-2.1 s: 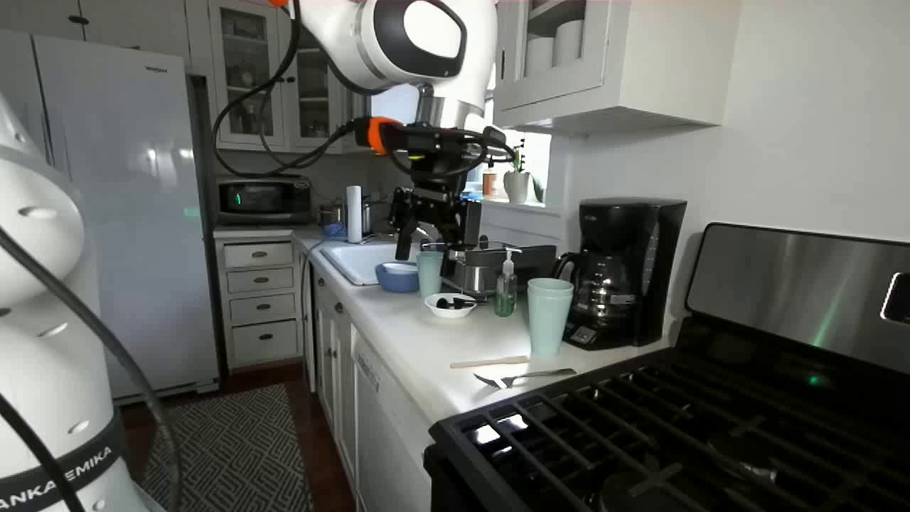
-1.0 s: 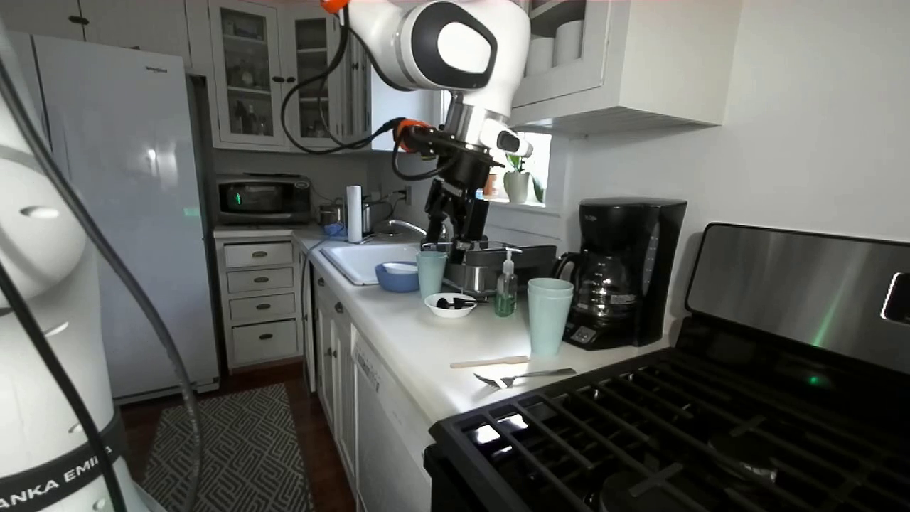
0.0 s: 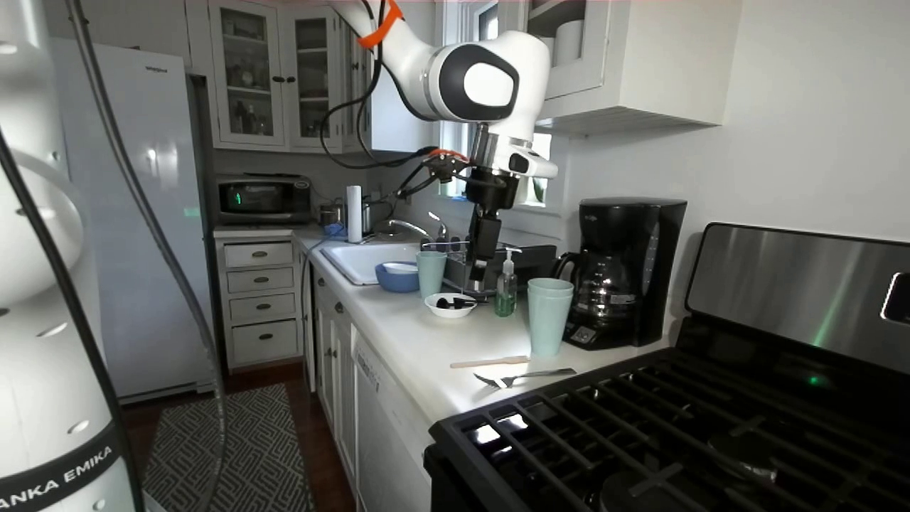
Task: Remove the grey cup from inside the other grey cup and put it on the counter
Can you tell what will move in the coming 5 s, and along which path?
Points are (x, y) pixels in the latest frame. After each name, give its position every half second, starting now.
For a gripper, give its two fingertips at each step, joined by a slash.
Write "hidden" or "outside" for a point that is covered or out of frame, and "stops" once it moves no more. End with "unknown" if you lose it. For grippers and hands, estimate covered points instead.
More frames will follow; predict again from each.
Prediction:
pale green-grey plastic cup: (549, 313) (549, 313) (549, 313) (549, 313) (549, 313) (549, 313) (550, 310) (533, 296) (505, 274) (486, 264) (477, 272)
pale green-grey plastic cup: (547, 321) (547, 321) (547, 321) (547, 321) (547, 321) (547, 321) (549, 319) (534, 304) (506, 282) (486, 271) (476, 280)
gripper: (477, 280)/(474, 263) (497, 271)/(506, 253) (512, 284)/(526, 267) (529, 294)/(537, 286) (533, 292)/(543, 283) (537, 294)/(543, 289) (541, 293)/(542, 292) (541, 275)/(541, 274) (512, 254)/(512, 253) (491, 239)/(490, 238) (490, 250)/(489, 250)

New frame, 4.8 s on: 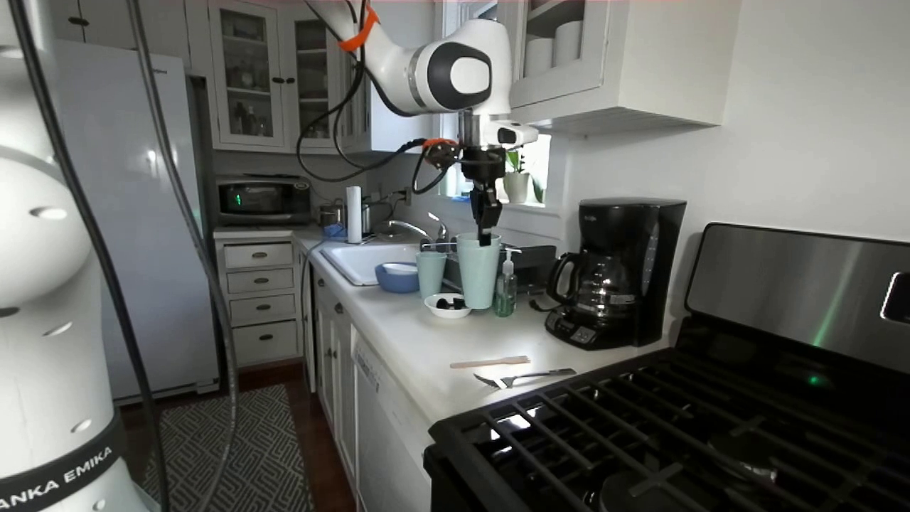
pale green-grey plastic cup: (479, 267) (474, 279) (481, 275) (489, 270) (498, 265) (500, 272) (503, 266) (506, 257) (509, 255) (513, 253) (516, 252)
pale green-grey plastic cup: (478, 274) (472, 288) (481, 292) (490, 295) (499, 299) (498, 300) (500, 300) (502, 300) (499, 300) stops
gripper: (487, 244)/(487, 244) (488, 260)/(487, 259) (524, 258)/(523, 257) (517, 253)/(516, 252) (516, 253)/(515, 253) (518, 264)/(517, 263) (523, 256)/(522, 256) (523, 244)/(522, 243) (517, 240)/(516, 239) (521, 230)/(520, 229) (534, 240)/(533, 239)

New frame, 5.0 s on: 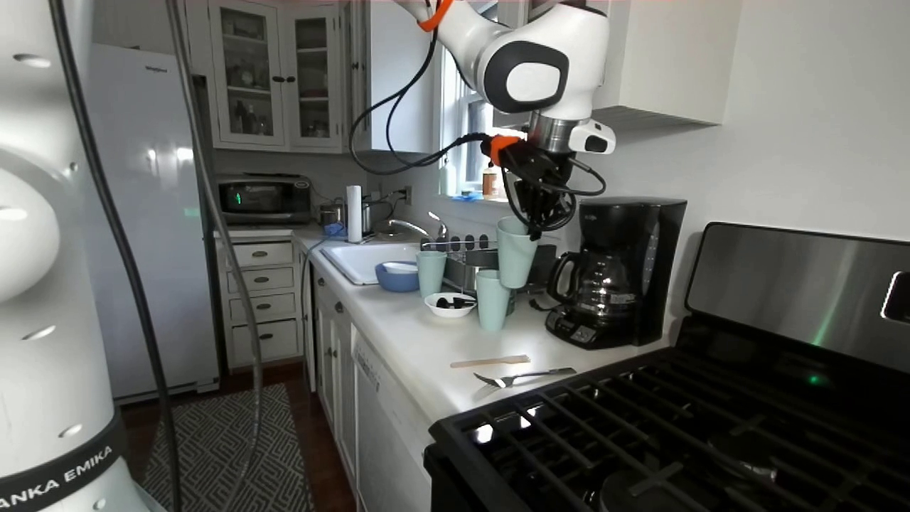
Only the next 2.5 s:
pale green-grey plastic cup: (516, 252) (511, 282) (511, 303) (512, 317) stops
gripper: (534, 240)/(533, 239) (528, 268)/(527, 268) (526, 292)/(525, 291) (539, 293)/(526, 284) (552, 263)/(521, 246) (541, 214)/(501, 203)

